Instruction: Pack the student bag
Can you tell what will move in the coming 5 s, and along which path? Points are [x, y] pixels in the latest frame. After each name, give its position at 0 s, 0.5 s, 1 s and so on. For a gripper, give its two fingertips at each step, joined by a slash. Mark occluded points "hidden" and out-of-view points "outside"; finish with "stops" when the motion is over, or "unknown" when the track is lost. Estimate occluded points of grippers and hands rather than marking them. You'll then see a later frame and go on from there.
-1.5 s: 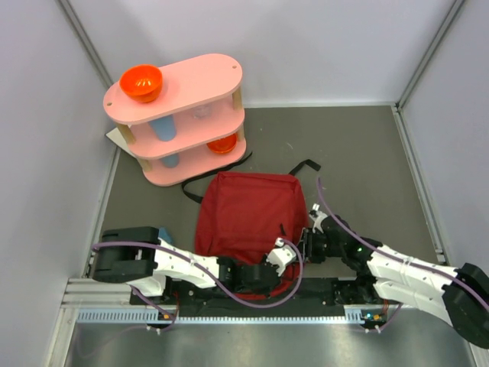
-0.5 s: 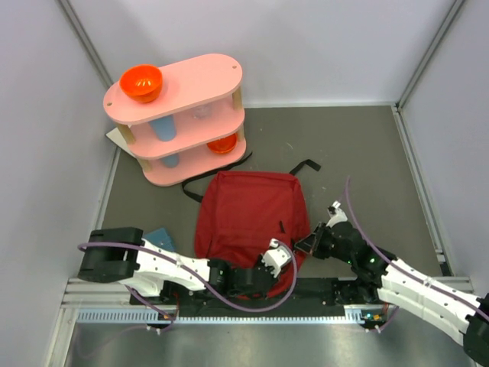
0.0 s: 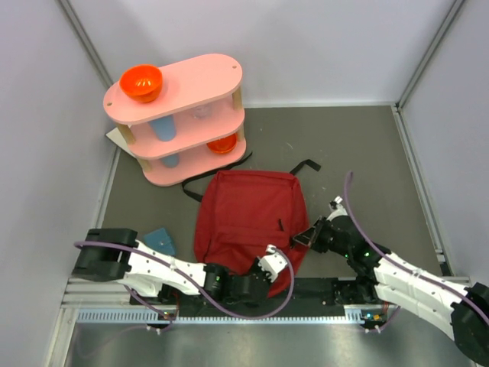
red backpack: [250, 231] [250, 225] [250, 219] stops
robot's left gripper: [273, 278]/[273, 279] [269, 274]/[269, 275] [271, 239]/[276, 244] [253, 227]/[270, 247] [240, 206]/[264, 218] [245, 204]/[270, 213] [272, 197]/[292, 202] [272, 202]/[282, 204] [274, 203]/[280, 204] [277, 204]/[277, 204] [273, 203]/[273, 203]
robot's right gripper: [298, 236]/[298, 236] [297, 231]/[297, 231] [314, 199]/[326, 205] [307, 197]/[321, 204] [288, 211]/[302, 215] [292, 216]/[306, 221] [304, 204]/[316, 210] [309, 209]/[320, 214] [309, 211]/[320, 217] [307, 213]/[318, 218] [295, 210]/[305, 217]

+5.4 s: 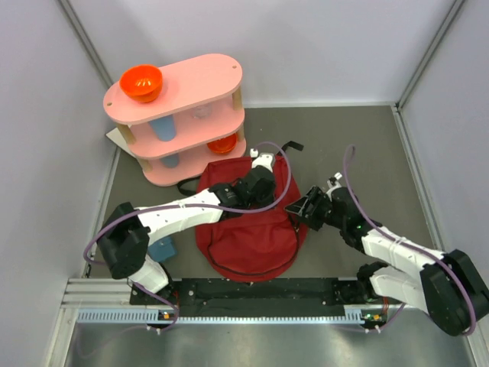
red backpack: [251, 217] [251, 217] [251, 217] [253, 216] [254, 217] [254, 217] [254, 217] [255, 218] [257, 218] [266, 218] [276, 215]
robot's left gripper: [272, 199]/[272, 199] [270, 199]/[270, 199] [251, 203]/[251, 203] [240, 203]/[256, 204] [280, 194]/[295, 196] [279, 196]/[291, 198] [284, 197]/[284, 197] [265, 202]/[265, 202] [219, 212]/[219, 212] [206, 214]/[232, 213] [241, 191]/[265, 193]
robot's right gripper: [286, 209]/[295, 217] [281, 212]/[281, 213] [288, 209]/[288, 209] [291, 210]/[291, 210] [291, 209]/[291, 209] [292, 209]/[292, 209] [292, 210]/[292, 210] [295, 210]/[295, 210] [299, 210]/[299, 210] [306, 209]/[306, 209] [318, 210]/[318, 210]

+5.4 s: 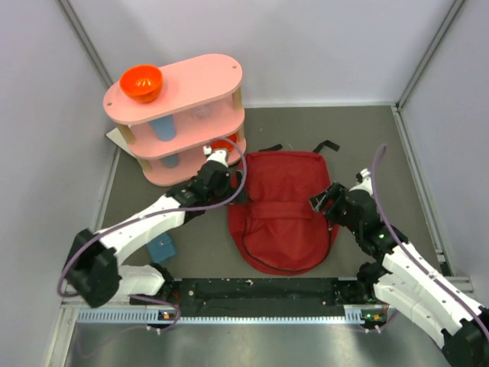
small blue wallet: [160, 245] [160, 245] [160, 245] [163, 243] [167, 239] [193, 222] stops
robot's left gripper: [220, 194]/[245, 194] [172, 199]/[197, 190] [142, 226]/[164, 208] [149, 250]/[168, 232] [161, 241]/[180, 225] [184, 224]/[204, 211] [177, 215]/[198, 203] [220, 198]/[243, 198] [291, 230]/[306, 248] [308, 254]/[320, 270] [313, 260]/[320, 270]
robot's right gripper: [312, 198]/[327, 207] [280, 192]/[302, 194] [234, 217]/[255, 211] [236, 215]/[256, 209] [257, 212]/[278, 211] [313, 204]/[333, 216] [330, 217]/[344, 228] [330, 217]/[340, 225] [332, 221]/[333, 221] [332, 219]/[332, 219] [331, 216]/[331, 216]

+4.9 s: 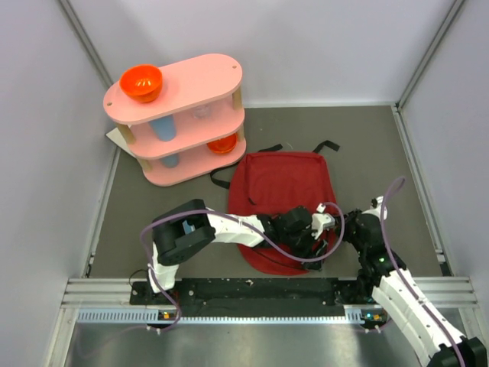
small blue wallet: [193, 222] [193, 222] [193, 222] [193, 222] [193, 222] [193, 222] [198, 219] [201, 217] [200, 218] [202, 217] [201, 198]
robot's left gripper: [312, 258]/[321, 270] [315, 263]/[320, 270] [294, 245]/[311, 263] [199, 197]/[224, 192] [175, 222]/[194, 207] [180, 227]/[197, 211] [186, 223]/[198, 213] [192, 221]/[201, 213] [193, 223]/[202, 216] [198, 217]/[199, 217] [195, 202]/[195, 202]
robot's right gripper: [331, 218]/[331, 218] [330, 215]/[330, 215] [336, 193]/[348, 205] [291, 197]/[306, 202] [226, 209]/[242, 207] [208, 211]/[220, 210] [207, 218]/[216, 218] [208, 221]/[212, 221] [211, 221]/[211, 221] [211, 222]/[211, 222] [214, 203]/[226, 203]

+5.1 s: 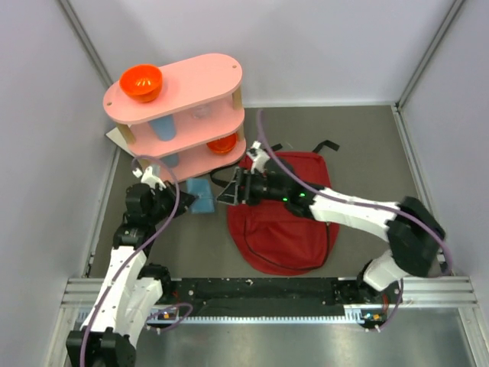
small blue wallet: [201, 196] [231, 194] [241, 190] [243, 192] [267, 192] [336, 200] [356, 204] [355, 207] [353, 209] [353, 209] [349, 210]
robot's left gripper: [196, 197]/[196, 197] [224, 189]/[225, 189] [235, 189]/[236, 190] [237, 190]/[239, 190] [230, 191]/[243, 192] [248, 176]/[269, 187] [265, 183]/[280, 203] [269, 191]/[282, 212] [271, 198]/[283, 219] [275, 199]/[279, 204] [269, 194]/[271, 195]
robot's right gripper: [219, 199]/[231, 199] [244, 203]/[255, 201] [242, 204]/[249, 204] [243, 203]/[245, 203] [267, 202]/[267, 202] [336, 208]/[336, 208] [348, 212]/[348, 212] [347, 213]/[347, 213] [345, 216]/[345, 216] stops

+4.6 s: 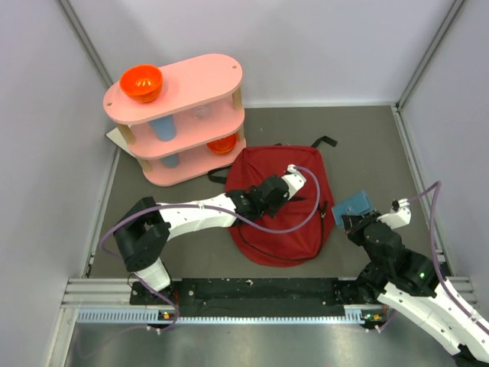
red backpack: [280, 205] [280, 205] [279, 205] [279, 204] [278, 204] [278, 204] [278, 204] [282, 205] [289, 207] stops
small blue wallet: [353, 209] [347, 210] [313, 207] [286, 204] [278, 204] [278, 205] [278, 201] [289, 193] [294, 190] hidden hidden
robot's left gripper: [272, 198]/[275, 201] [269, 189]/[269, 190] [272, 188]/[272, 188] [274, 187]/[274, 187] [271, 184]/[271, 184] [274, 182]/[274, 182] [273, 184]/[273, 184] [277, 188]/[277, 188] [287, 189]/[287, 189] [285, 188]/[285, 188] [282, 184]/[282, 184]
robot's right gripper: [344, 216]/[345, 217] [338, 217]/[339, 217] [302, 214]/[303, 214] [278, 215]/[279, 215] [273, 212]/[273, 212] [276, 215]/[277, 215] [272, 207]/[272, 208] [282, 195]/[282, 195] [288, 187]/[288, 188] [275, 182]/[276, 182] [269, 172]/[271, 174]

